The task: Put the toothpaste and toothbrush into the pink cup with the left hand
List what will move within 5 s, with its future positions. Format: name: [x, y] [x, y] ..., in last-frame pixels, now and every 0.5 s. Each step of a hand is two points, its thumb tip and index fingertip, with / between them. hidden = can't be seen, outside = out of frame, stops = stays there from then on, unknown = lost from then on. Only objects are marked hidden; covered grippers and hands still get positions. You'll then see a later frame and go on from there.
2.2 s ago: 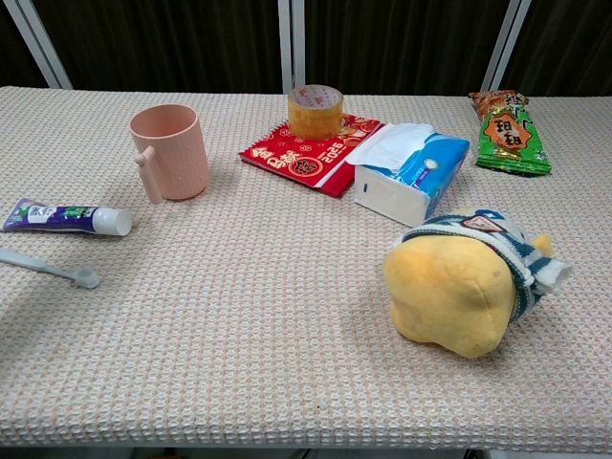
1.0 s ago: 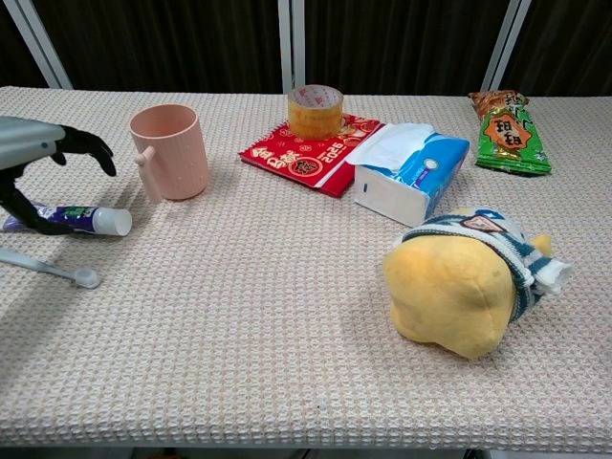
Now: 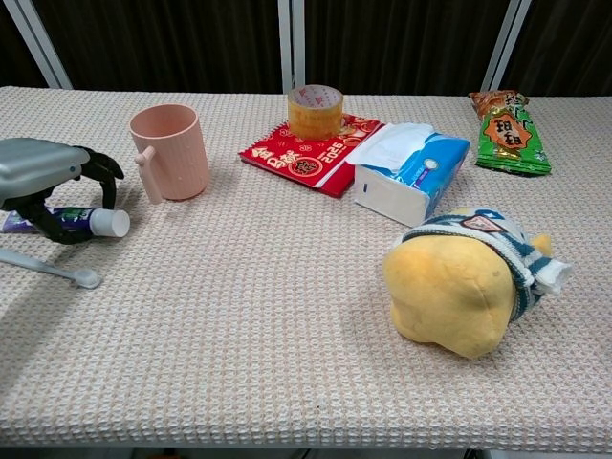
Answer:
purple toothpaste tube with white cap: [66, 222] [54, 196] [10, 127] [28, 41] [151, 31] [161, 53] [141, 57] [136, 81] [149, 110] [156, 120] [153, 121]
left robot hand: [87, 236]/[108, 208] [72, 203]/[80, 170] [19, 142]/[6, 95] outside [132, 8]/[137, 1] [144, 28]/[142, 13] [121, 33]/[119, 19] [120, 63]/[113, 41] [143, 103]/[134, 78] [150, 116]/[142, 91] [134, 100]/[131, 71]

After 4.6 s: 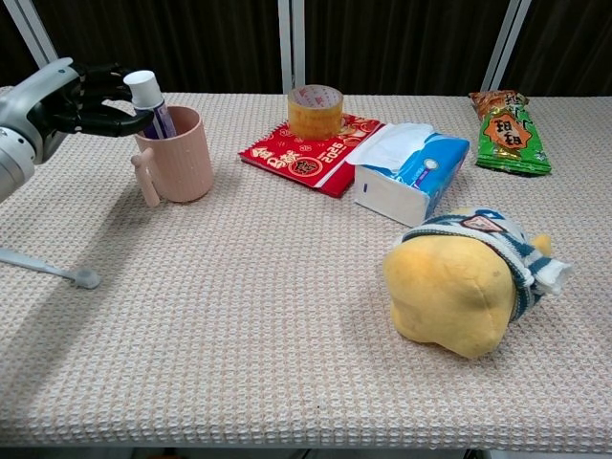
pale blue toothbrush: [38, 266] [38, 266] [38, 266] [38, 266] [38, 266] [38, 266] [38, 266] [31, 269] [16, 213] hidden hidden
left robot hand: [150, 117]/[142, 93] [130, 96]/[128, 65] [119, 84]/[119, 49] outside [15, 254]/[43, 214] [26, 276]/[56, 248] [26, 279]/[46, 258] [28, 274]/[33, 261] [14, 223]/[16, 206] outside outside

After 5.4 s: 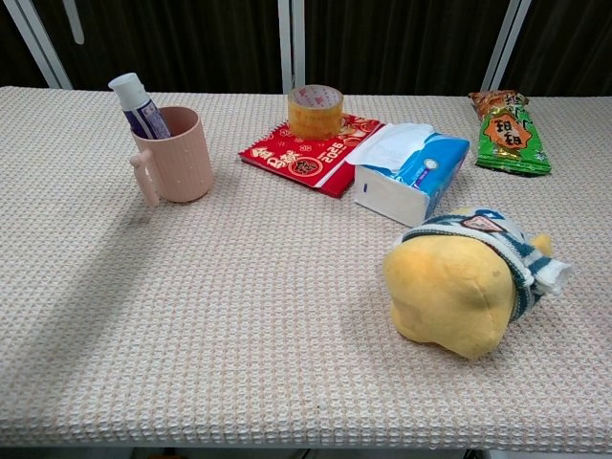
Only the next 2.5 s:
pale blue toothbrush: [71, 8] [137, 22] [159, 41] [165, 67] [179, 95] [178, 108]
left robot hand: outside [159, 3]/[175, 9] [162, 25]/[180, 32] [167, 56]/[184, 61] [163, 77]/[181, 71] outside

